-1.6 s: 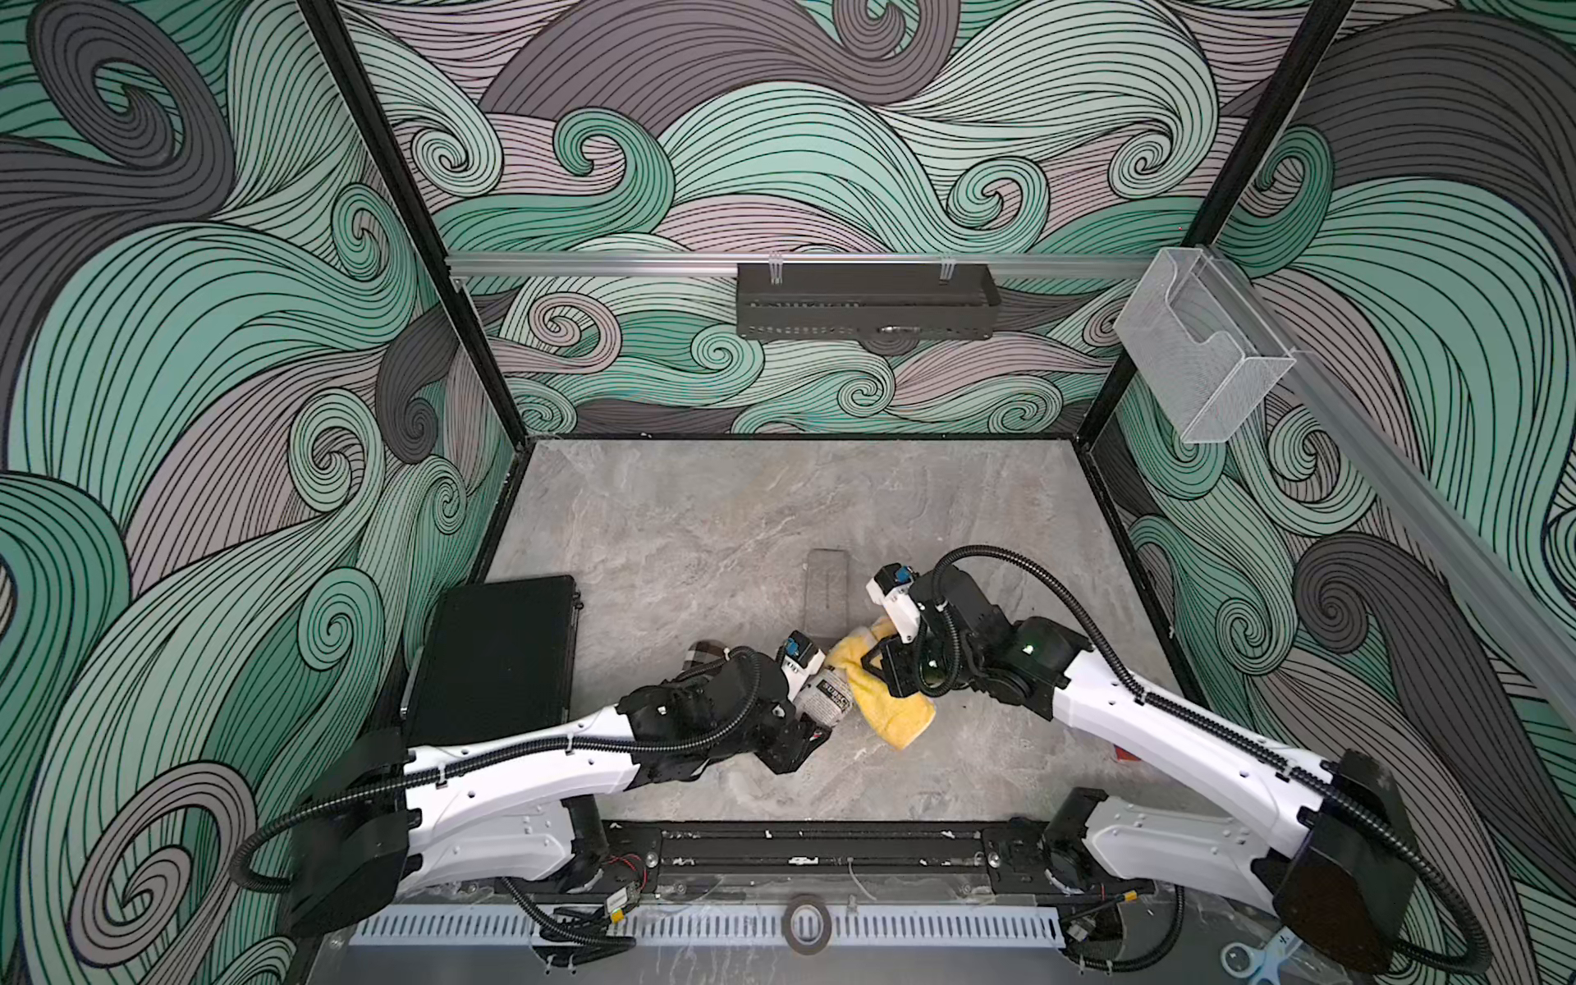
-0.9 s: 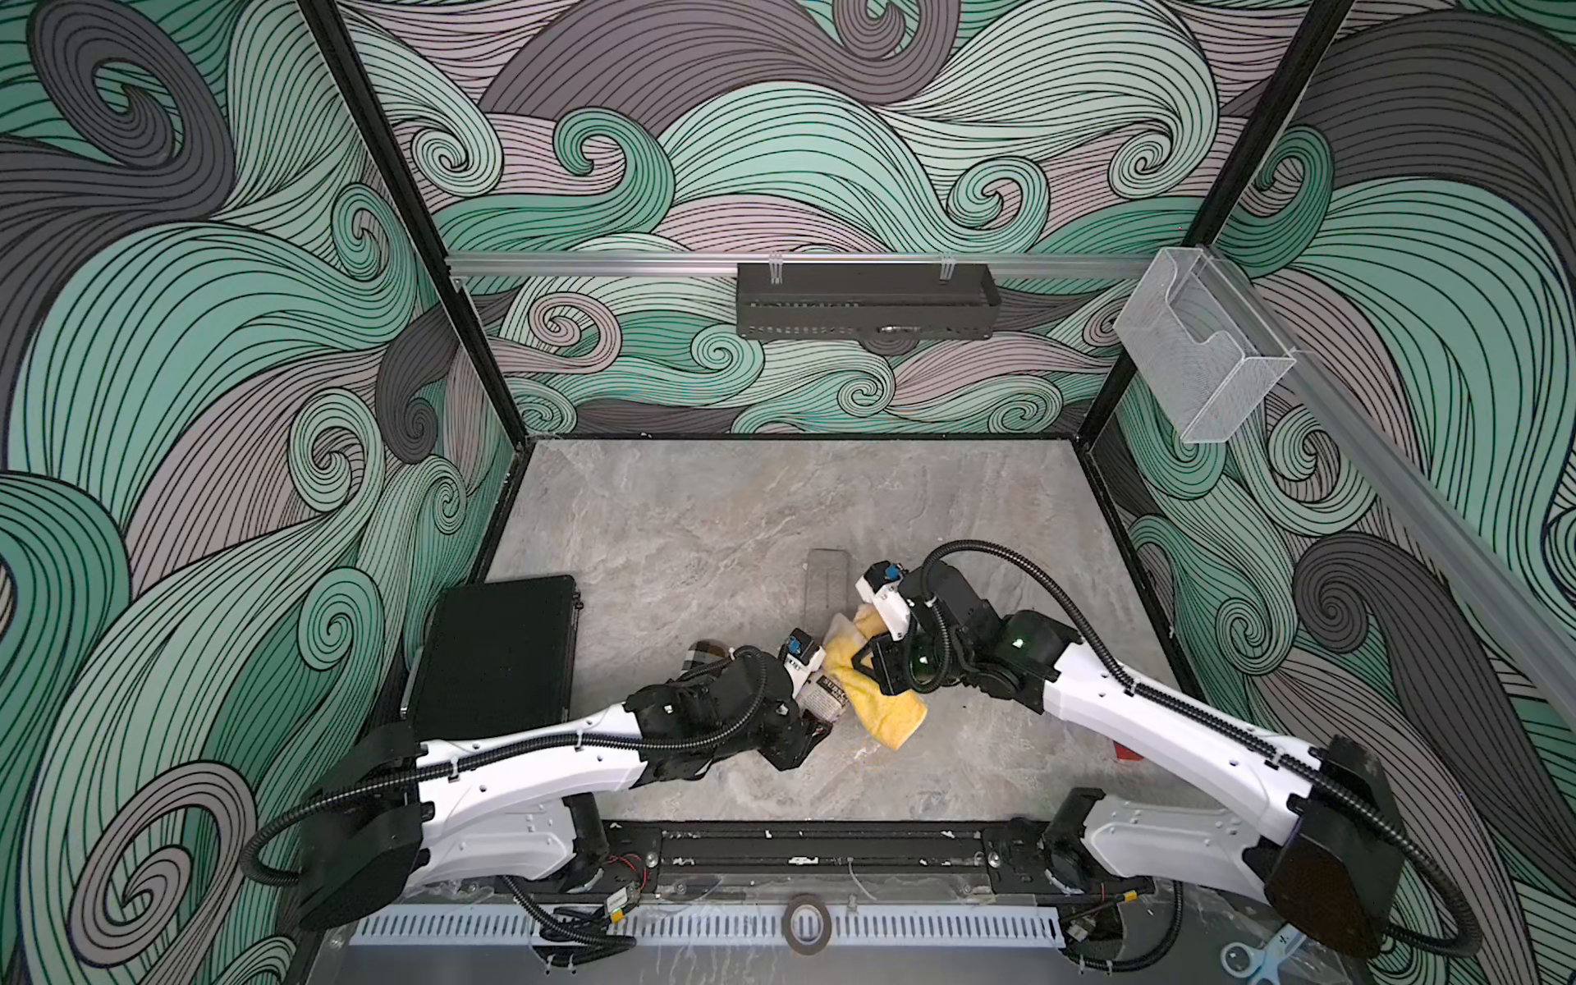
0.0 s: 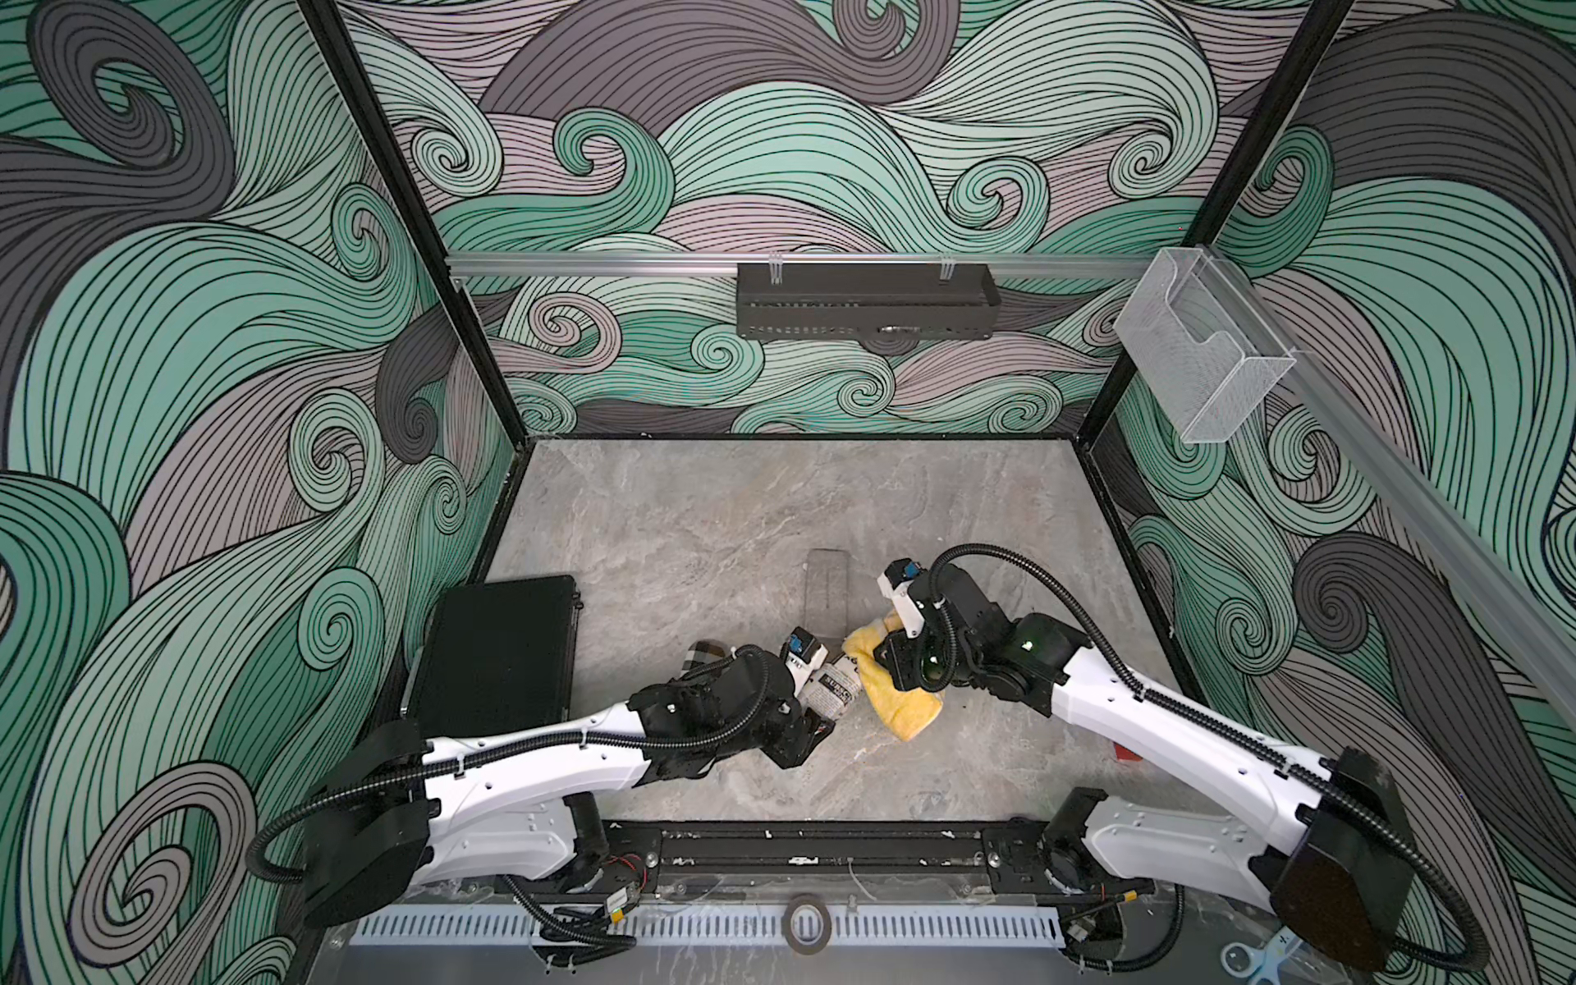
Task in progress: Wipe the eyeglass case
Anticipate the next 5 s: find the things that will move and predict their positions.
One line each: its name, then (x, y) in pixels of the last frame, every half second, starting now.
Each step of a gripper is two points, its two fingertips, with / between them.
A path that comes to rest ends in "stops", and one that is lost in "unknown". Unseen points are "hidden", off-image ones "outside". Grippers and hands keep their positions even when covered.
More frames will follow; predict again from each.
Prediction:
newspaper-print eyeglass case: (827, 694) (837, 694) (847, 694) (850, 692) (847, 694) (842, 697) (831, 685) (829, 666) (834, 660) stops
yellow cloth: (894, 677) (888, 681) (882, 685) (923, 670) (894, 682) (889, 689) (904, 683) (905, 696) (879, 705) (889, 686) (891, 682)
robot's left gripper: (799, 702)/(829, 725) (805, 703)/(834, 722) (826, 699)/(848, 705) (830, 706)/(850, 710) (829, 706)/(848, 710) (825, 706)/(844, 710) (811, 702)/(830, 703) (815, 674)/(831, 668) (814, 683)/(831, 678) (816, 667)/(833, 661) (811, 662)/(827, 661)
robot's right gripper: (876, 655)/(884, 653) (849, 666)/(856, 662) (858, 669)/(865, 664) (911, 642)/(919, 640) (875, 663)/(883, 658) (868, 675)/(875, 670) (916, 649)/(925, 647) (870, 685)/(878, 680) (880, 662)/(888, 657) (864, 659)/(871, 654) (850, 661)/(857, 655)

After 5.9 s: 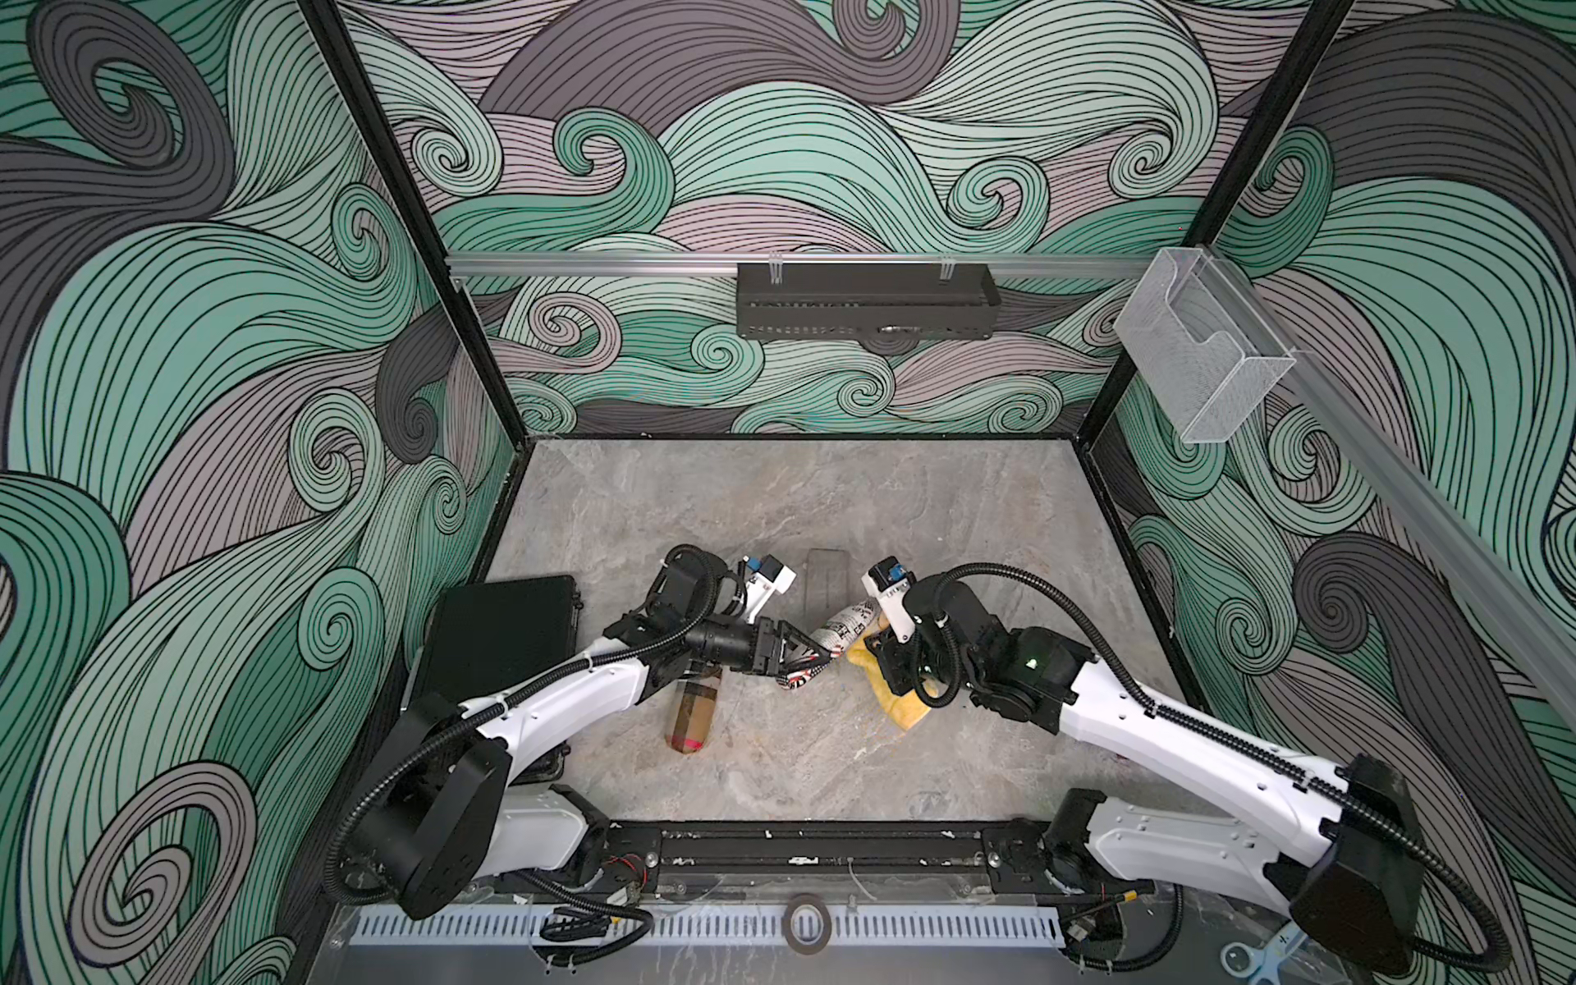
yellow cloth: (894, 675) (878, 691) (887, 686) (902, 672) (908, 668) (900, 642) (893, 624) stops
robot's right gripper: (867, 643)/(875, 638) (854, 657)/(862, 651) (846, 670)/(853, 664) (867, 649)/(875, 644) (871, 646)/(879, 642) (896, 586)/(903, 585) (893, 596)/(900, 597) (883, 591)/(887, 592) (883, 595)/(888, 595) stops

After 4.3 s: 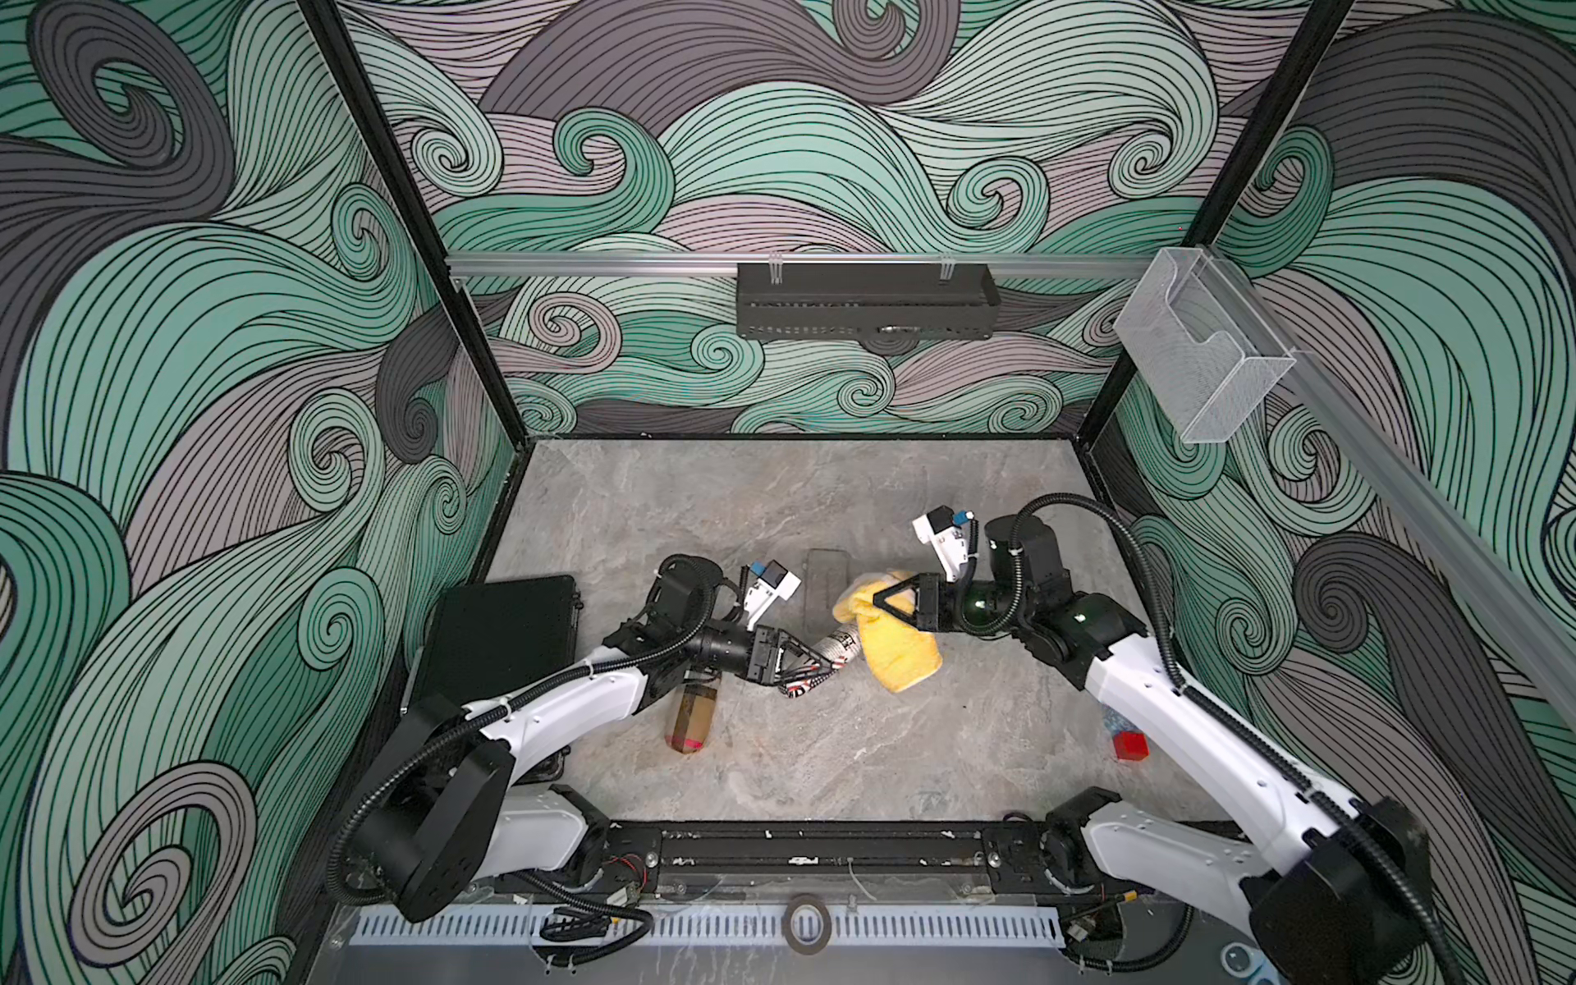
yellow cloth: (889, 630) (889, 623) (894, 630) (900, 632) (915, 629) (932, 624) (941, 618) (904, 618) (872, 621) (880, 626) (883, 630)
robot's right gripper: (876, 600)/(881, 601) (876, 593)/(880, 592) (877, 601)/(882, 600) (878, 608)/(884, 608) (887, 605)/(893, 604) (923, 632)/(931, 632) (927, 591)/(934, 591) (887, 590)/(893, 590) (849, 600)/(854, 599) (818, 621)/(823, 620) (855, 613)/(861, 612)

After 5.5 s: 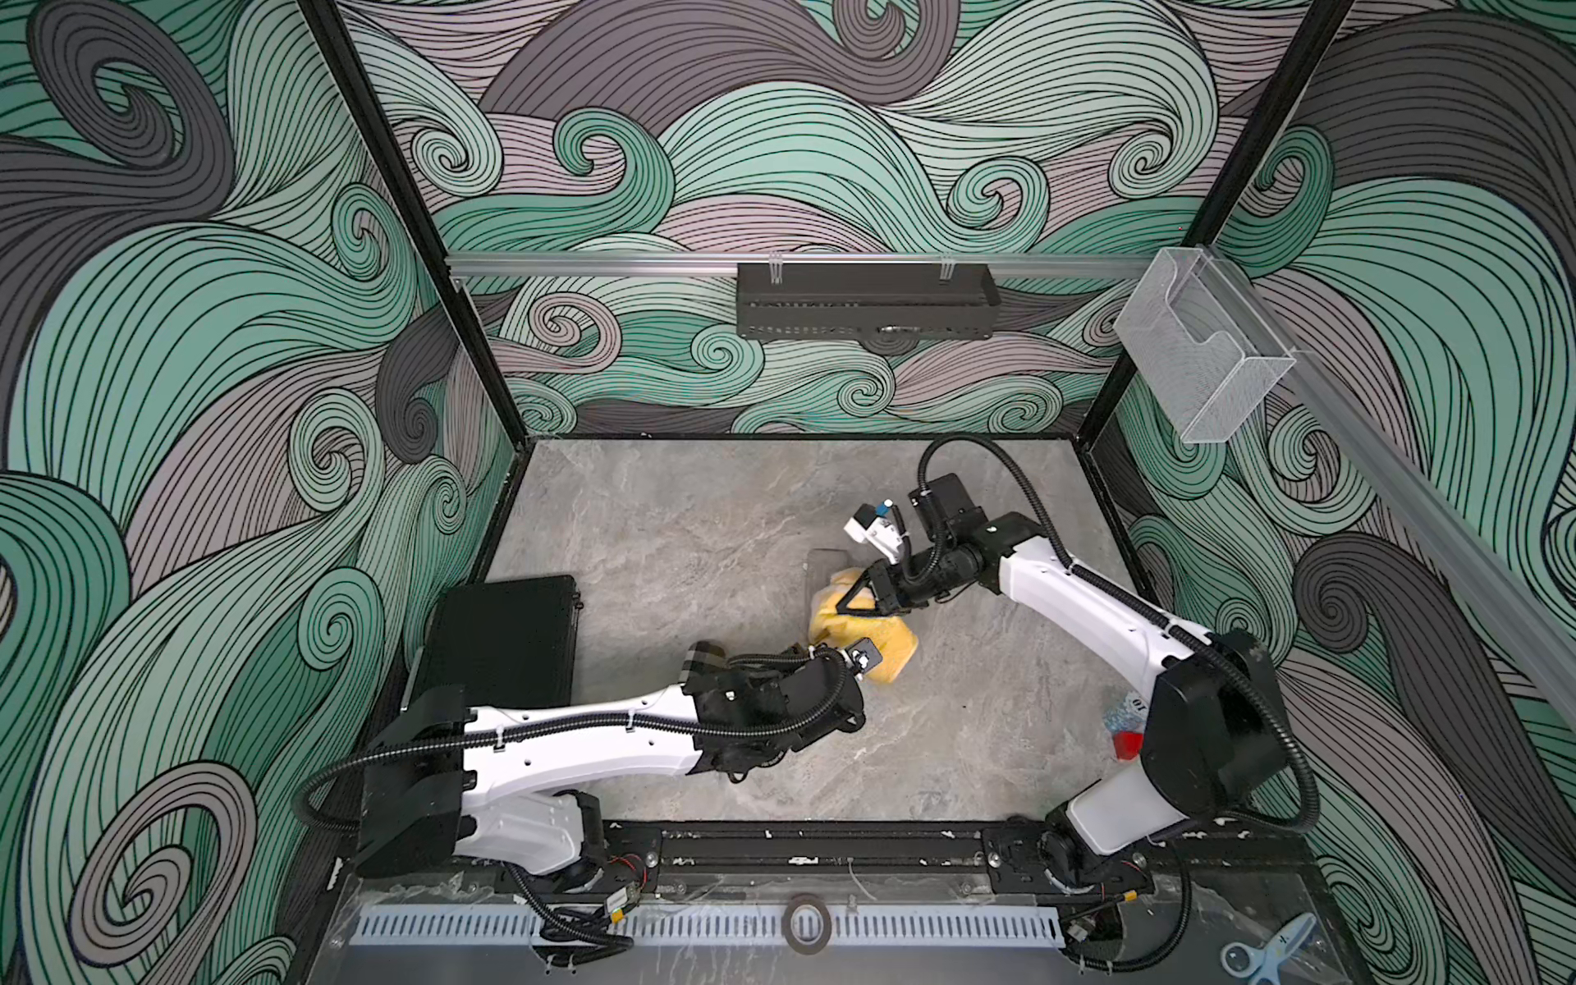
newspaper-print eyeglass case: hidden hidden hidden (825, 594) (825, 597) (825, 599) (825, 602) (825, 617) (778, 624) hidden hidden
yellow cloth: (864, 628) (866, 632) (868, 637) (871, 640) (881, 634) (884, 635) (878, 643) (913, 623) (945, 642) (947, 651) (943, 655)
robot's left gripper: (802, 655)/(825, 690) (785, 624)/(816, 635) (801, 622)/(820, 608) (815, 615)/(831, 599) (812, 617)/(829, 602) (810, 622)/(827, 608) (810, 628)/(826, 614) (809, 635)/(825, 624) (760, 644)/(789, 639) (738, 622)/(770, 620) (756, 597)/(788, 596)
robot's right gripper: (840, 610)/(845, 610) (910, 597)/(915, 598) (865, 639)/(871, 636) (859, 604)/(867, 600) (831, 625)/(838, 619) (836, 624)/(843, 619) (862, 604)/(869, 600) (879, 596)/(888, 593) (938, 609)/(946, 608) (926, 619)/(935, 618) (927, 627)/(935, 625)

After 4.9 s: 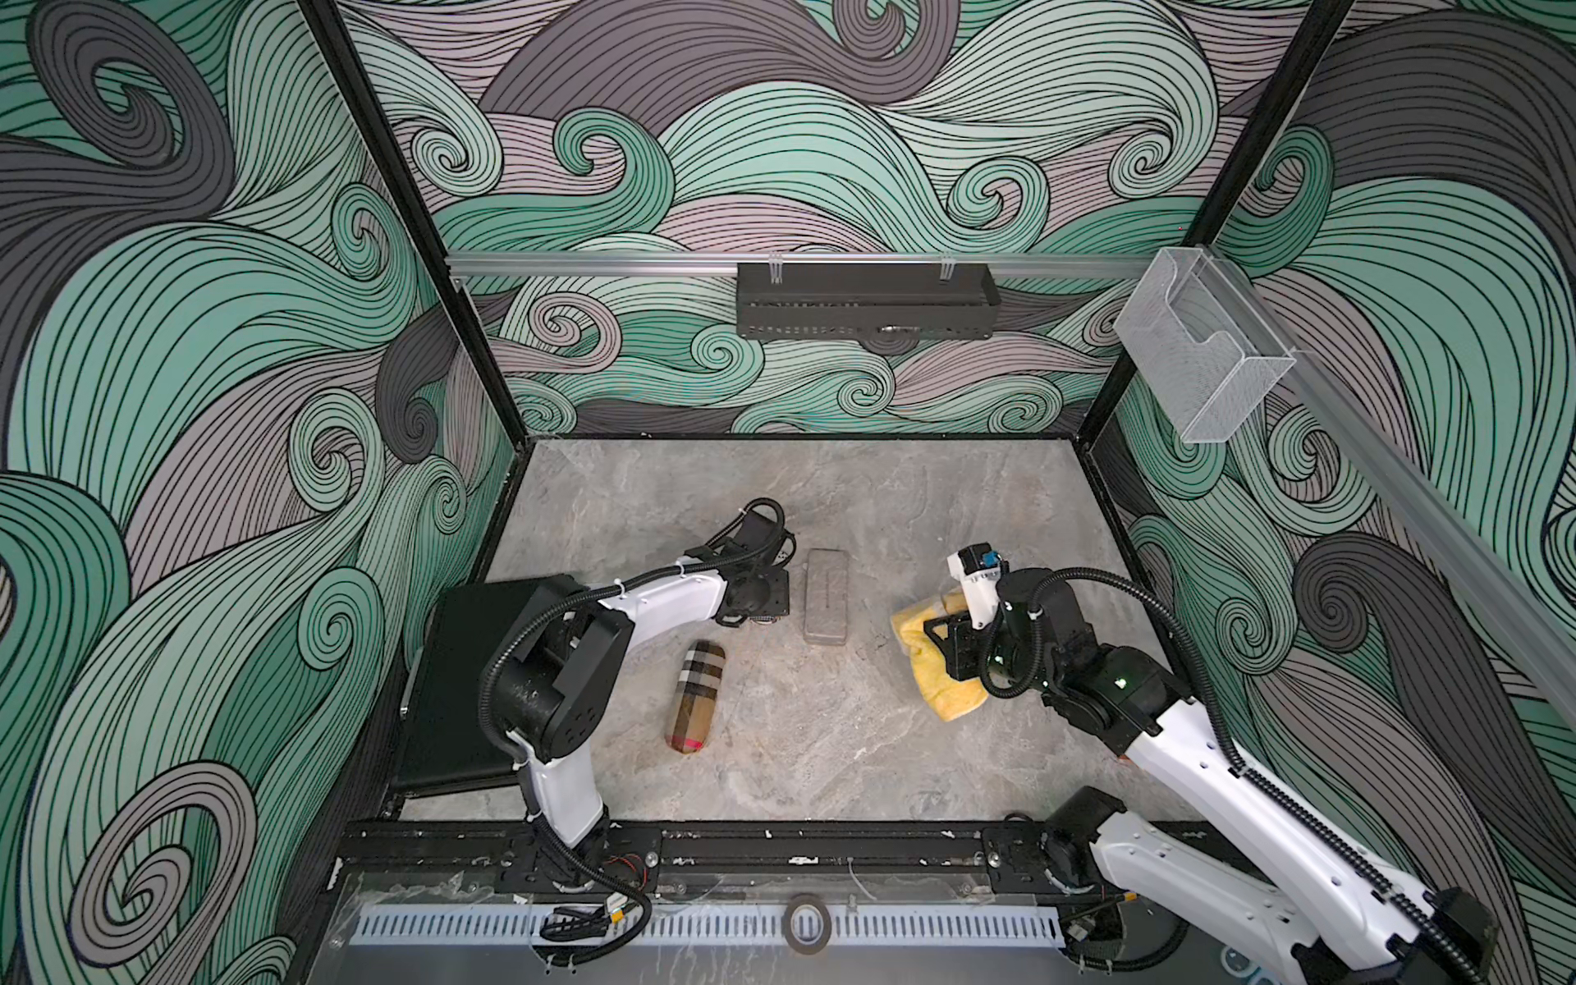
yellow cloth: (943, 655) (935, 653) (929, 657) (911, 666) (891, 675) (877, 688) (880, 701) (895, 717) (898, 722) (894, 717) (899, 690)
robot's left gripper: (753, 600)/(785, 599) (757, 604)/(791, 603) (748, 613)/(789, 612) (707, 635)/(756, 634) (659, 731)/(713, 728) (669, 732)/(717, 729) (665, 717)/(714, 714) stops
robot's right gripper: (927, 626)/(935, 624) (918, 625)/(926, 623) (913, 629)/(921, 627) (882, 646)/(890, 643) (867, 645)/(874, 641) (852, 665)/(859, 661) (855, 687)/(880, 673) (880, 710)/(934, 685) (887, 713)/(944, 688) (885, 706)/(898, 701) (895, 674)/(901, 672)

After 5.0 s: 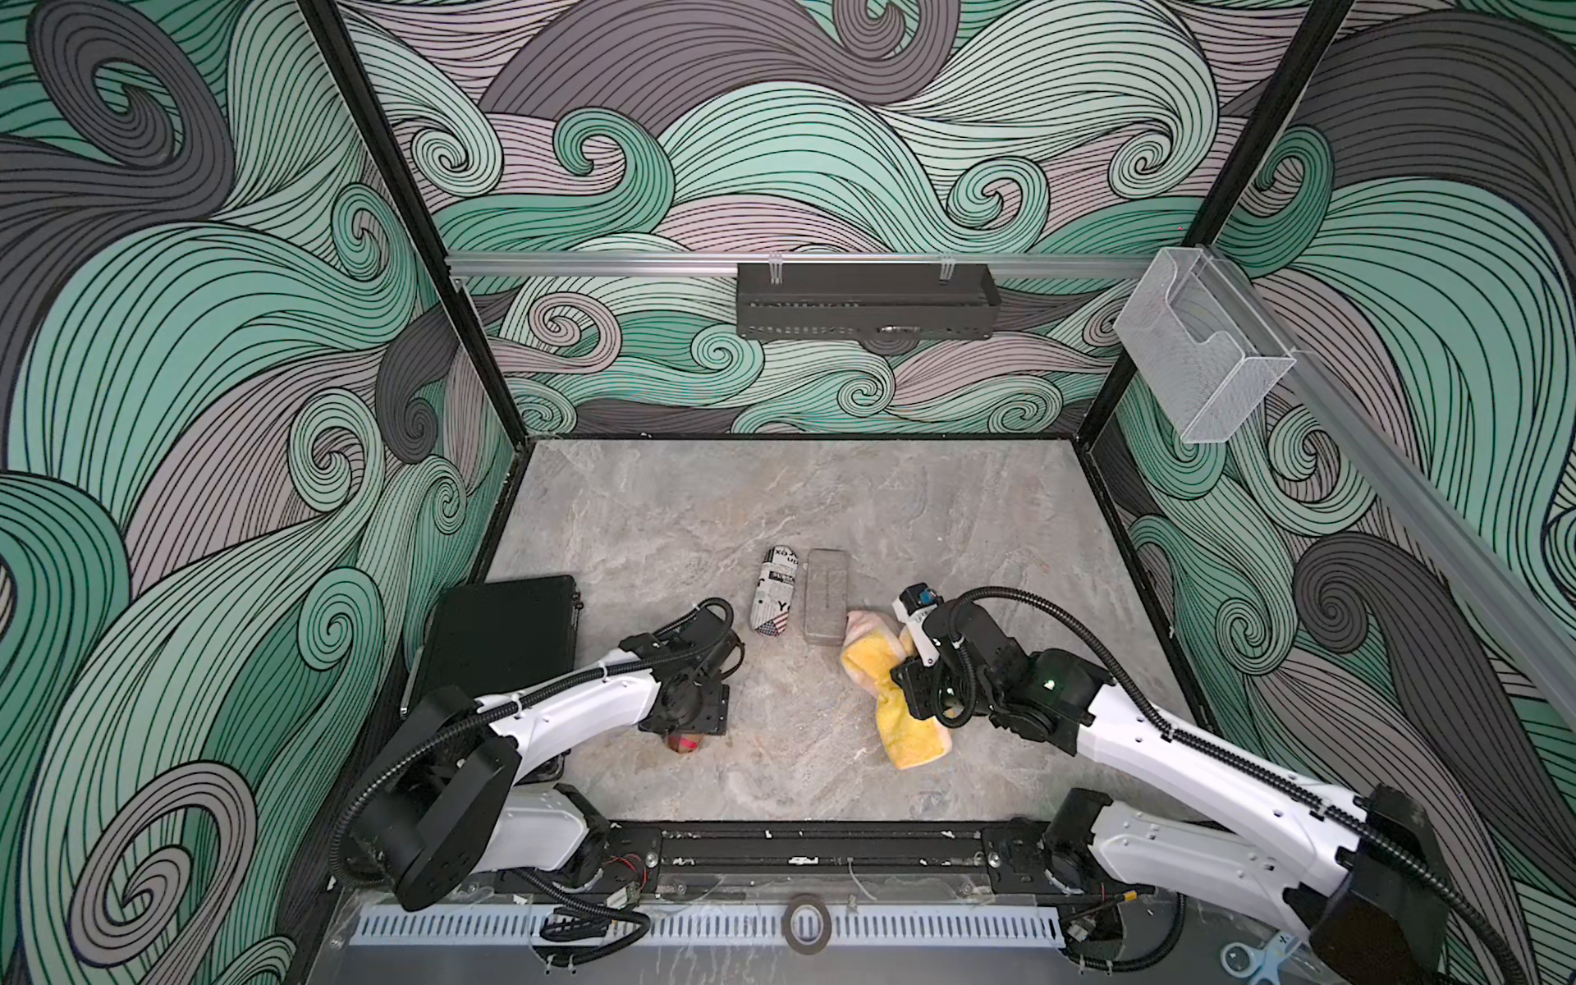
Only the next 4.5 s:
yellow cloth: (899, 689) (899, 692) (901, 687) (896, 665) (877, 644) (869, 652) (869, 666) (875, 671) (877, 678) (873, 688)
brown plaid eyeglass case: (694, 694) (702, 697) (707, 697) (749, 665) (794, 670) (821, 679) (831, 685) hidden hidden hidden
robot's left gripper: (668, 717)/(716, 719) (668, 720)/(713, 723) (681, 716)/(717, 718) (728, 681)/(762, 687) (787, 681)/(816, 696) (811, 692)/(837, 713) (815, 699)/(841, 721) (820, 702)/(846, 727) stops
robot's right gripper: (894, 674)/(901, 672) (895, 676)/(901, 674) (899, 671)/(905, 668) (895, 648)/(902, 645) (877, 623)/(883, 620) (855, 627)/(860, 626) (866, 643)/(871, 642) (853, 653)/(858, 652) (844, 664)/(849, 662) (860, 659)/(865, 658)

